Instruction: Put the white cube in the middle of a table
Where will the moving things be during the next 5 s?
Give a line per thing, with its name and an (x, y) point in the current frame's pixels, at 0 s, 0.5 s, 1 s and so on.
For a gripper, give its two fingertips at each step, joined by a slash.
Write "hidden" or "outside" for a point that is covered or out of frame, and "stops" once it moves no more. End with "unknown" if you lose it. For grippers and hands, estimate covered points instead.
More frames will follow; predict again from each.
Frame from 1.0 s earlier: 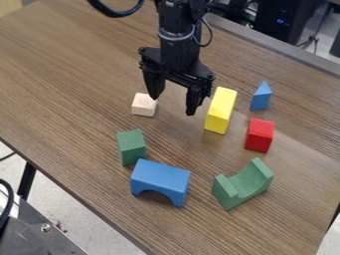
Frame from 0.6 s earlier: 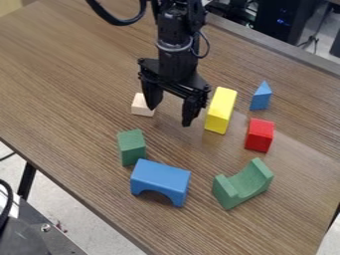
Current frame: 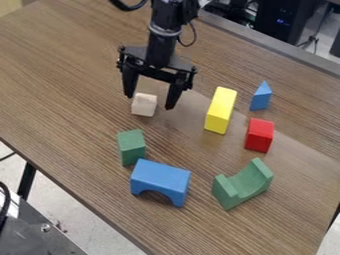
white wooden cube: (144, 105) (144, 105) (139, 105) (133, 97) (145, 89) (162, 104) (178, 118) (195, 133) (204, 143) (211, 152) (212, 153)
black robot gripper: (129, 97)/(168, 109) (124, 104)/(163, 109) (123, 112)/(152, 114) (118, 108)/(147, 110) (130, 99)/(160, 103) (146, 112)/(176, 118) (162, 125)/(191, 133) (178, 138)/(207, 148) (185, 145)/(216, 159) (190, 150)/(223, 169) (185, 137)/(224, 157)

